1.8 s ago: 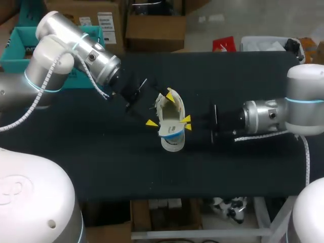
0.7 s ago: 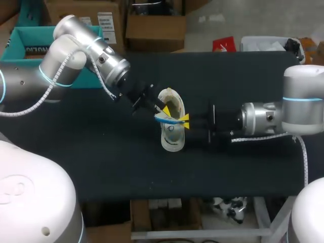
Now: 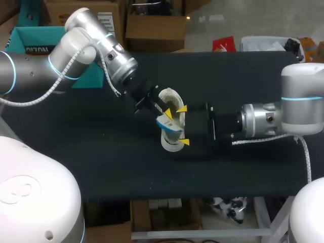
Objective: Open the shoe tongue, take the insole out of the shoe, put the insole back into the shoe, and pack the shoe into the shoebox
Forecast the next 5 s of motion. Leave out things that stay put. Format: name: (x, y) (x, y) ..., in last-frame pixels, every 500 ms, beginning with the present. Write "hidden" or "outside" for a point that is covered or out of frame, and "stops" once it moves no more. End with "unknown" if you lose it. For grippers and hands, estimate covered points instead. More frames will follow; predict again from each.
robot's left gripper: (169, 117) (167, 120) (165, 120) (166, 119) (166, 119) (165, 121) (165, 123) stops

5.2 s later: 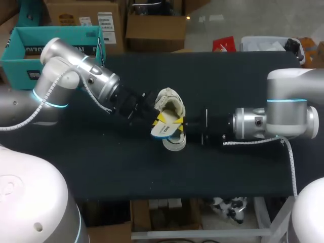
robot's right gripper: (177, 126) (177, 125) (177, 126) (178, 128) (177, 129) (176, 129) (176, 129) (176, 128) (178, 125) (181, 126) (183, 130)

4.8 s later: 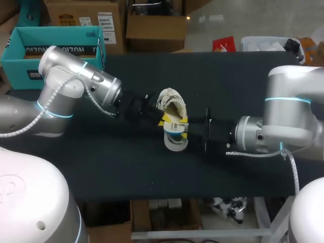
robot's left gripper: (167, 121) (167, 121) (168, 122) (166, 123) (167, 121) (168, 121) (168, 121) (169, 124) (168, 122) (169, 123) (155, 114)

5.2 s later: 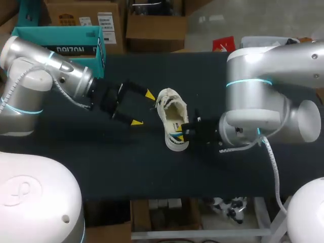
robot's left gripper: (146, 109) (132, 106) (126, 105) (122, 97) (123, 96) (122, 96) (123, 97) (125, 103) (134, 105) (140, 106) (142, 107)
robot's right gripper: (181, 134) (181, 134) (177, 131) (176, 134) (177, 134) (180, 131) (189, 122) (202, 110) (211, 103) (216, 96) (226, 96)

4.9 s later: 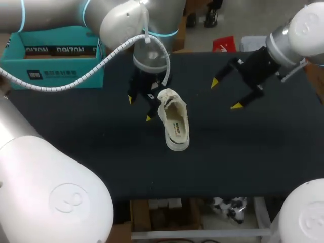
white canvas shoe: (174, 119) (174, 119) (174, 119) (174, 119) (173, 119) (171, 120) (162, 118) (146, 103) (125, 83) (88, 55) (59, 38)
white insole with blue underside: (174, 120) (174, 120) (174, 120) (174, 120) (174, 120) (171, 121) (161, 119) (144, 105) (123, 85) (85, 56) (57, 38)
robot's left gripper: (141, 108) (149, 110) (156, 112) (156, 111) (160, 110) (163, 111) (154, 105) (139, 88) (127, 69) (92, 30) (54, 15)
robot's right gripper: (225, 96) (228, 93) (230, 90) (234, 88) (236, 88) (244, 91) (241, 91) (244, 89) (247, 92) stops

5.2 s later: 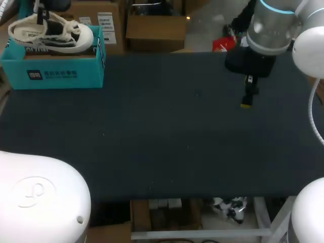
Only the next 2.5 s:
white canvas shoe: (51, 35) (47, 42) (49, 53) (54, 63) (56, 64) (57, 64)
white insole with blue underside: (49, 35) (45, 43) (47, 55) (53, 65) (55, 66) (56, 67)
robot's left gripper: (48, 14) (43, 24) (46, 39) (52, 50) (53, 46) (57, 37)

